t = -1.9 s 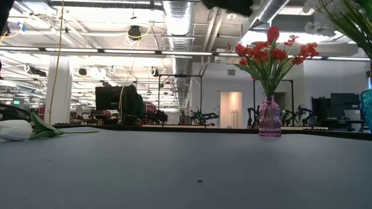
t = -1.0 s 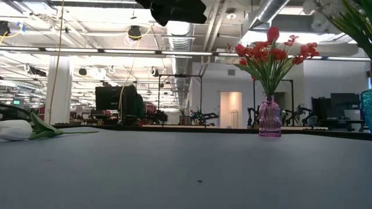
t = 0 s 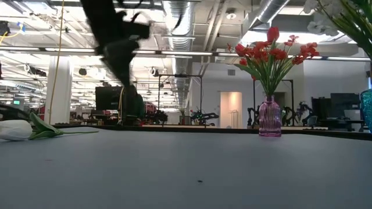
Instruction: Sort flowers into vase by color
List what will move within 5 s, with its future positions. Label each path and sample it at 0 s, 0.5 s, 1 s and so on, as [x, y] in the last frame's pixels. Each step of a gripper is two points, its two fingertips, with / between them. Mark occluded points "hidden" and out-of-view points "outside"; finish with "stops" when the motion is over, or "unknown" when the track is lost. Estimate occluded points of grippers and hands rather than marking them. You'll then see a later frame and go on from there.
white tulip with green stem: [38, 131] [38, 131] [42, 131] [78, 134] [84, 135] [84, 135] [84, 135] [84, 135] [90, 107] [96, 79] [99, 56]
robot's left gripper: [132, 85]/[136, 87] [75, 110]/[82, 111] [65, 137]/[74, 137] [112, 118]/[112, 117] [140, 51]/[139, 48] [132, 69]/[116, 65] [110, 108]/[98, 111] [109, 132]/[102, 133] [111, 149]/[108, 151] [158, 87]/[158, 87] [129, 67]/[129, 67]

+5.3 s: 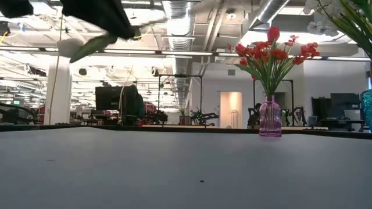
white tulip with green stem: [99, 42] [94, 14] hidden hidden hidden hidden hidden hidden hidden hidden hidden
robot's left gripper: [131, 43]/[131, 43] [128, 3]/[128, 3] outside outside outside outside outside outside outside outside outside

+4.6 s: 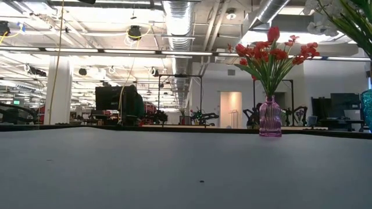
white tulip with green stem: hidden hidden hidden hidden hidden hidden [359, 5] [355, 6] [352, 7] stops
robot's left gripper: outside outside [135, 8]/[128, 3] [136, 16]/[129, 12] [136, 26]/[132, 20] [137, 28]/[136, 23] stops
robot's right gripper: outside outside outside outside outside outside outside outside [371, 5]/[371, 6] outside outside

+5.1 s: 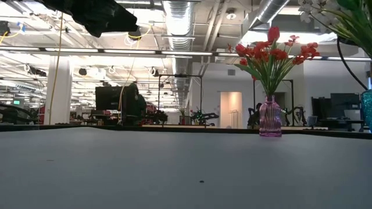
robot's left gripper: [137, 28]/[137, 22] [137, 30]/[134, 26] [136, 30]/[133, 28] [135, 30]/[130, 28] [135, 30]/[129, 29] [135, 28]/[131, 26] [143, 21]/[140, 14] [145, 25]/[144, 16] [145, 24]/[144, 15] [145, 23]/[144, 14] [139, 9]/outside

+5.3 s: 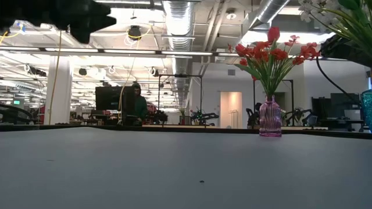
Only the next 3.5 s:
robot's left gripper: [119, 18]/[114, 10] [92, 28]/[80, 19] [91, 34]/[80, 27] [85, 70]/[73, 68] [83, 78]/[70, 77] stops

